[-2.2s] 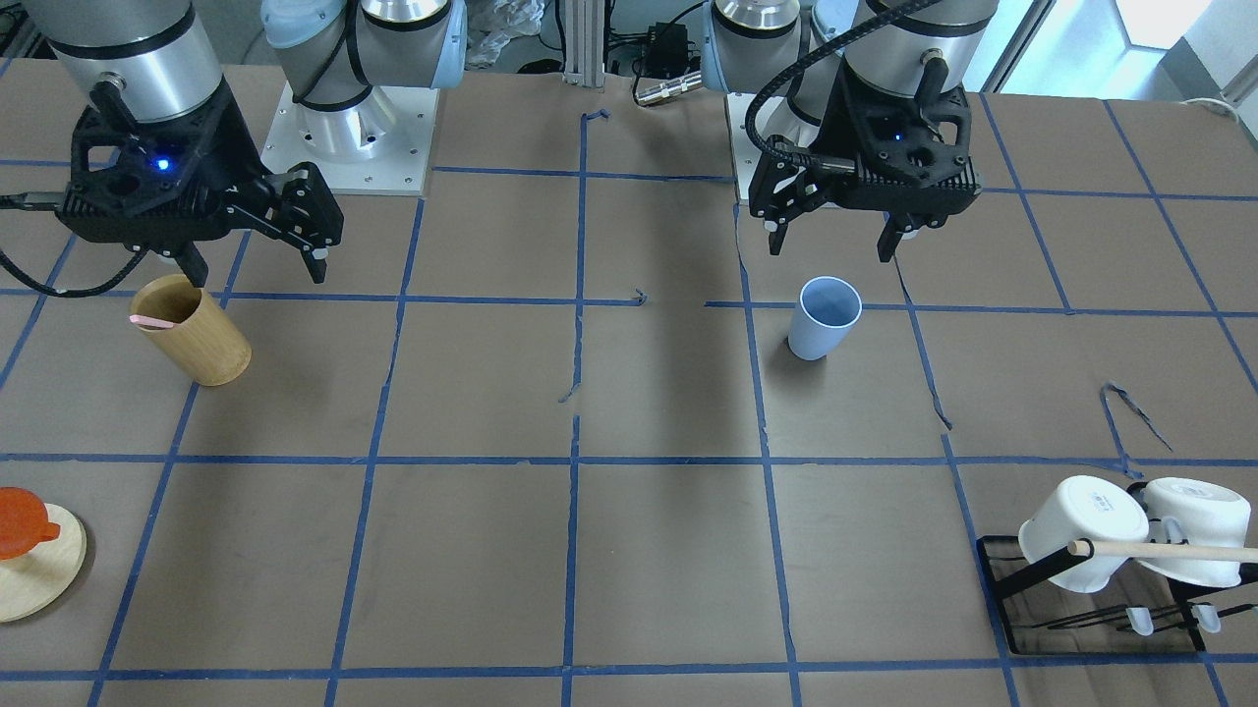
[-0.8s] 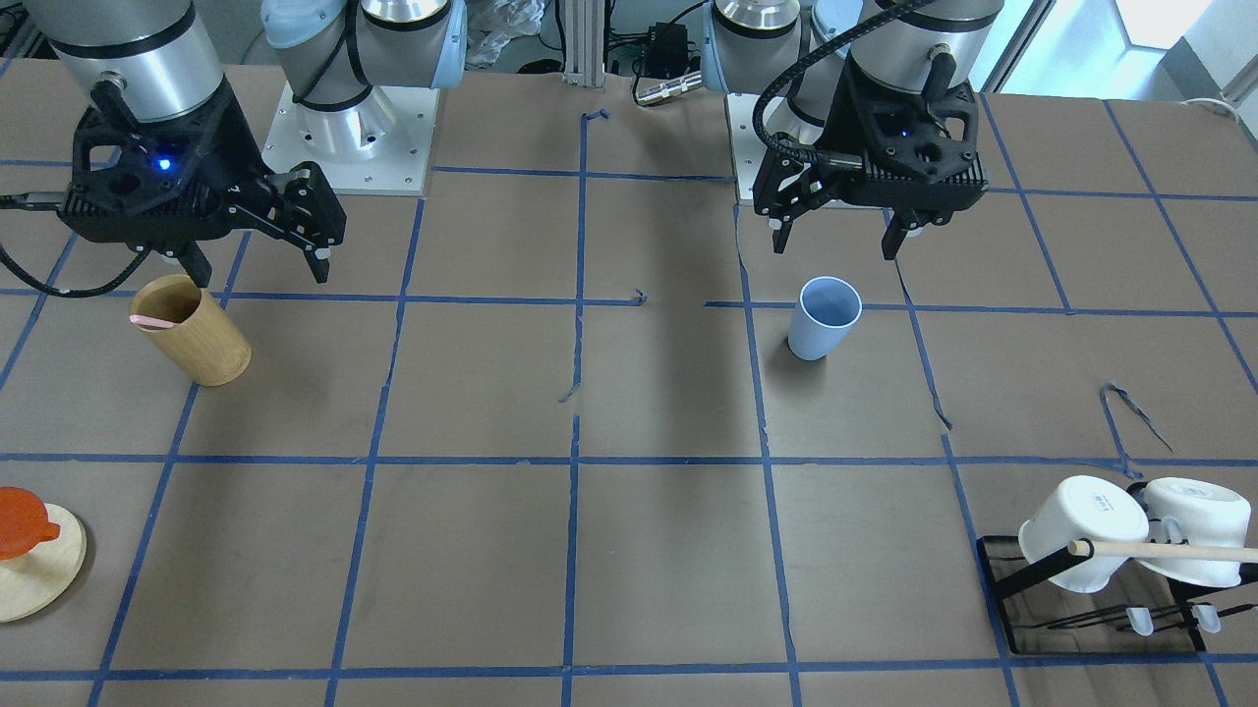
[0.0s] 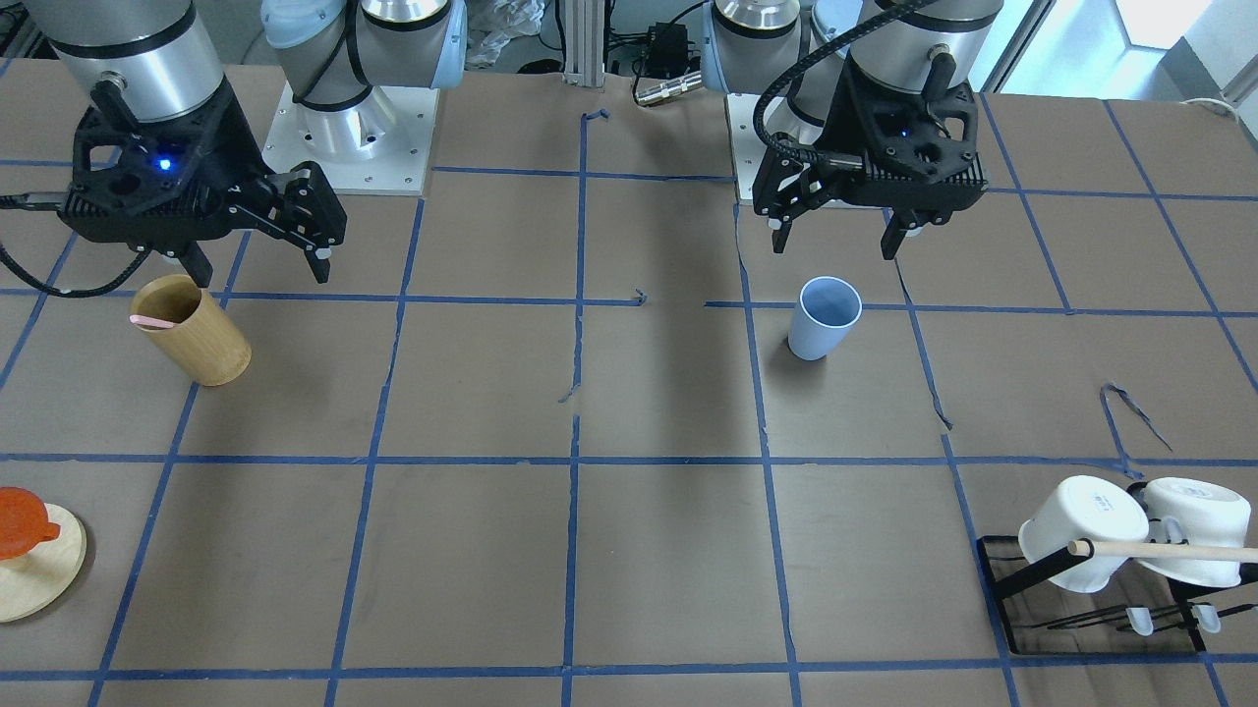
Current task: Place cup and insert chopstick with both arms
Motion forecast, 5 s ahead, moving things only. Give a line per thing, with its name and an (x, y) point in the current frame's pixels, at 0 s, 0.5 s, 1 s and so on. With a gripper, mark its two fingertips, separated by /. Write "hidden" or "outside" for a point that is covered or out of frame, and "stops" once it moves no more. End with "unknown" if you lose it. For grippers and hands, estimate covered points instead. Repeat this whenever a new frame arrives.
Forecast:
robot's right gripper: (320, 276)/(212, 279) (319, 275)/(211, 278) (318, 273)/(208, 276) (315, 272)/(205, 275) (313, 272)/(202, 276) (315, 273)/(205, 277) (317, 276)/(208, 281) (313, 276)/(202, 280) (332, 245)/(228, 253) (312, 256)/(216, 289) (204, 280)/(111, 318)

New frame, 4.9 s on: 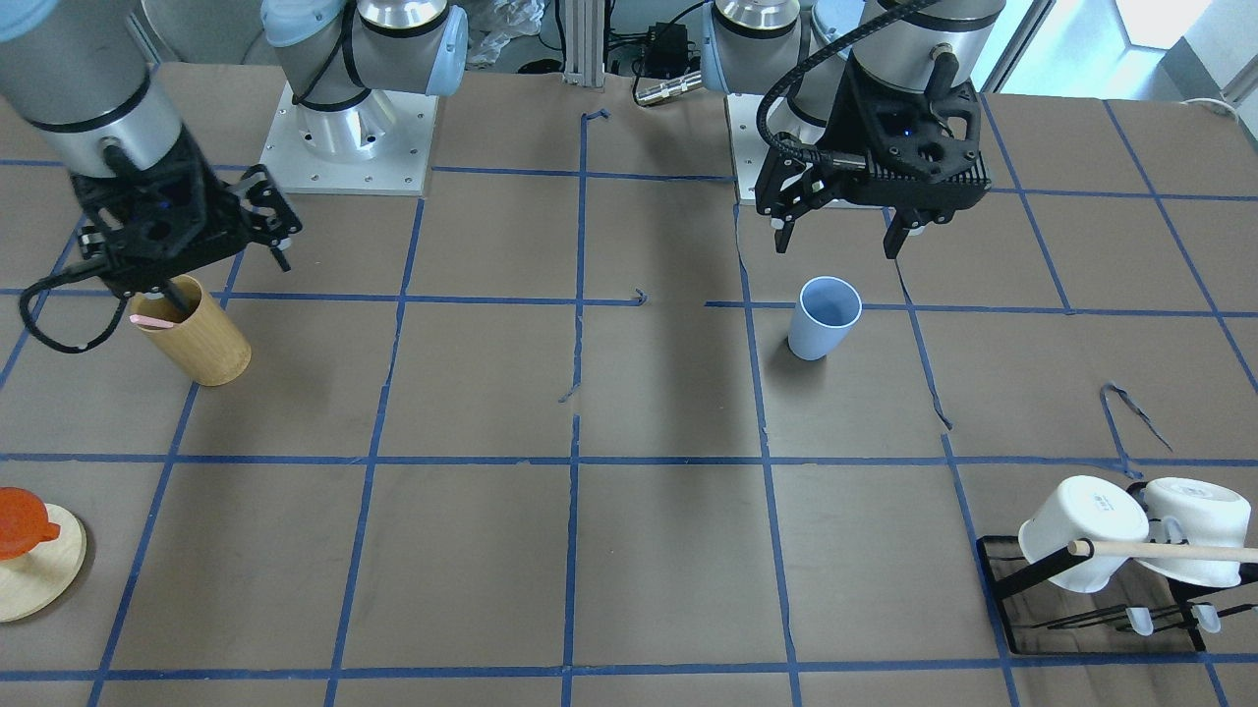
light blue cup: (824, 318) (824, 318) (824, 318) (824, 318) (824, 318) (822, 319) (821, 320) (793, 326) (715, 342) (642, 357) (603, 370)
pink chopstick: (175, 328) (175, 328) (175, 328) (175, 328) (175, 328) (162, 318) (147, 306) (134, 295) (123, 284) (118, 278) (154, 304)
robot's left gripper: (884, 250)/(784, 248) (884, 250)/(784, 248) (884, 250)/(784, 248) (883, 250)/(783, 248) (888, 253)/(792, 252) (863, 294)/(789, 297) (830, 310)/(768, 307) (802, 319)/(794, 319) (748, 338)/(744, 338) (609, 348)/(605, 348) (565, 365)/(558, 364)
robot's right gripper: (227, 277)/(135, 313) (172, 290)/(83, 331) (175, 308)/(89, 349) (173, 316)/(114, 345) (164, 320)/(143, 331) (153, 325)/(142, 331) (133, 316)/(125, 320) (87, 283)/(77, 287) (49, 259)/(38, 262) (82, 267)/(70, 271) (125, 303)/(113, 307)

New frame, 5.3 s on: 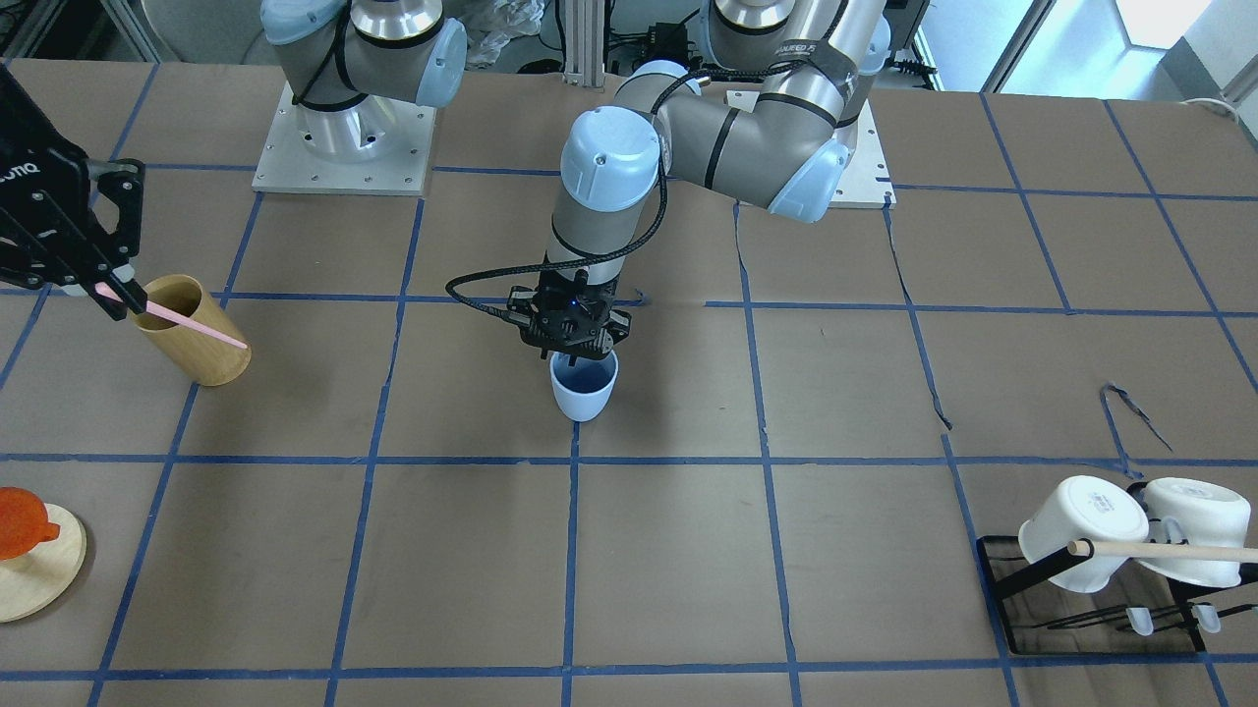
pink chopstick: (173, 318) (251, 308) (329, 299) (440, 299) (511, 302) (556, 305) (567, 324) (571, 344) (575, 363) (579, 379) (582, 391)
robot's left gripper: (574, 363)/(545, 357) (650, 306)/(569, 294) (749, 233)/(661, 223) (857, 247)/(763, 239) (875, 241)/(780, 236) stops
robot's right gripper: (147, 308)/(135, 312) (196, 306)/(185, 311) (332, 286)/(322, 291) (437, 283)/(427, 288) (525, 269)/(516, 273) (555, 288)/(546, 292) (564, 310)/(555, 313) (572, 338)/(564, 341) (571, 348)/(563, 351) (579, 344)/(552, 353) (575, 345)/(532, 359)

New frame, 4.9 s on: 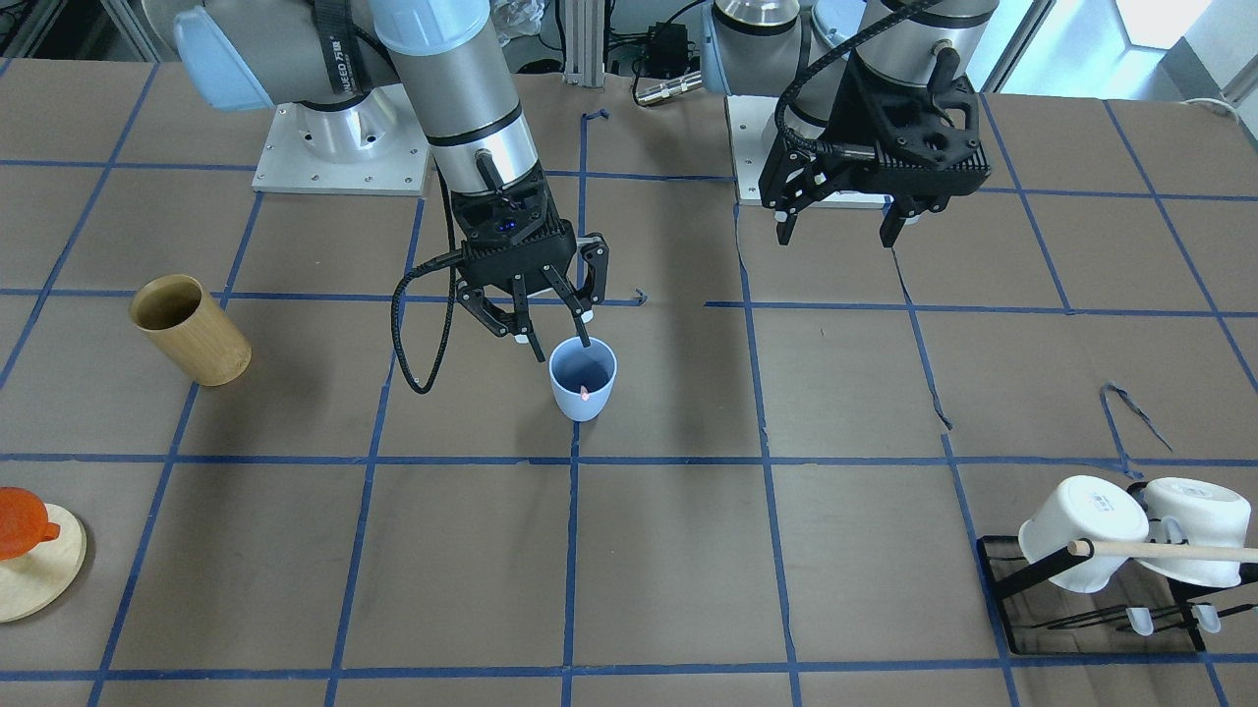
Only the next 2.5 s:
robot's right gripper: (581, 343)/(543, 356) (542, 331)/(483, 345) (402, 299)/(331, 310) (353, 222)/(237, 243) (344, 200)/(233, 219) (332, 218)/(219, 235)

